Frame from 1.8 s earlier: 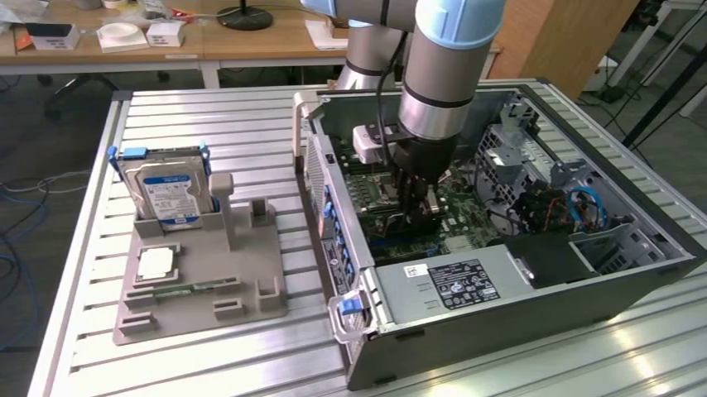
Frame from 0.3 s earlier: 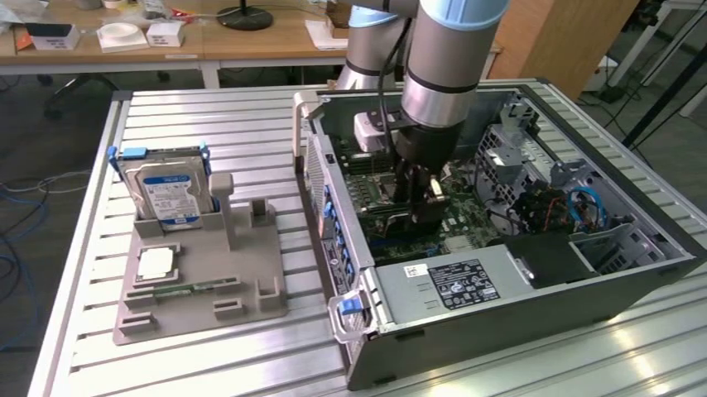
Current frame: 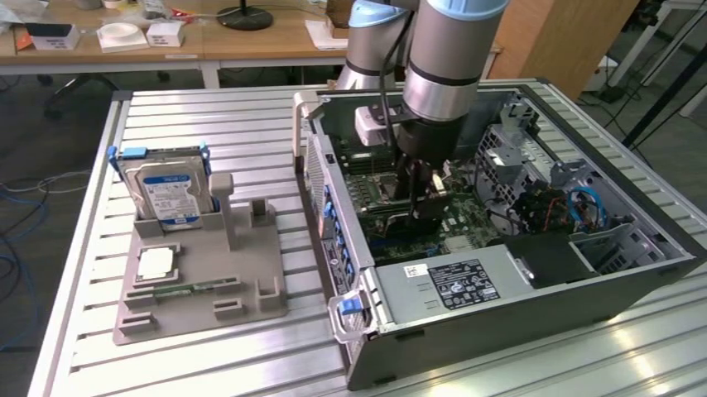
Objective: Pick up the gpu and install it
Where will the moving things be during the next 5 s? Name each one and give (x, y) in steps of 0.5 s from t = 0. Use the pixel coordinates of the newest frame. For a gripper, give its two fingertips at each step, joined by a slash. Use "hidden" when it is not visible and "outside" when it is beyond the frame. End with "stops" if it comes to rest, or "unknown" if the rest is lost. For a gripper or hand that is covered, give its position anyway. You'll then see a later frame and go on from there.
gripper: (401, 201)/(413, 225) (401, 201)/(413, 225) (403, 207)/(410, 220) (406, 213)/(407, 215) (406, 213)/(407, 214) (406, 213)/(407, 214) (406, 213)/(407, 214) (406, 211)/(406, 211) (399, 208)/(400, 208) (391, 208)/(391, 208) (384, 209)/(384, 209)

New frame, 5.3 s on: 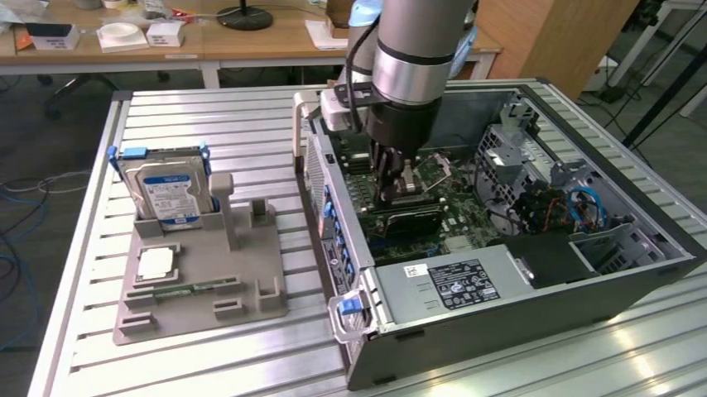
gripper: (381, 209)/(381, 209) (374, 208)/(374, 209) (368, 208)/(368, 209) (361, 209)/(361, 209) (356, 209)/(356, 209) stops

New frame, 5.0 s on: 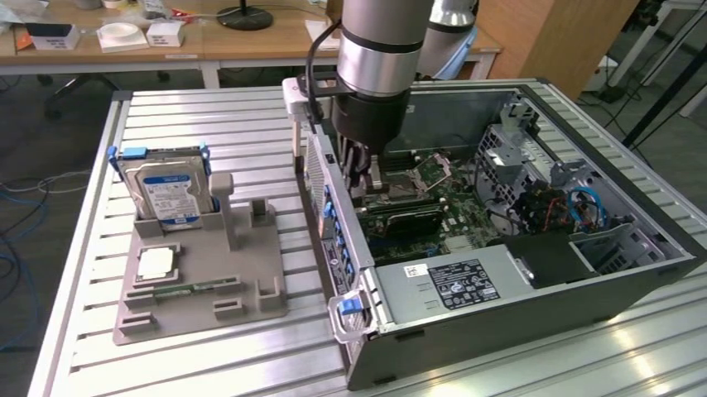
gripper: (351, 208)/(351, 208) (350, 209)/(350, 209) (350, 211)/(350, 212) (350, 212)/(350, 212) (353, 212)/(353, 212) (358, 210)/(358, 211) (368, 209)/(368, 209) (381, 209)/(381, 209) (395, 209)/(396, 210) (405, 212)/(405, 212) (406, 216)/(406, 216)

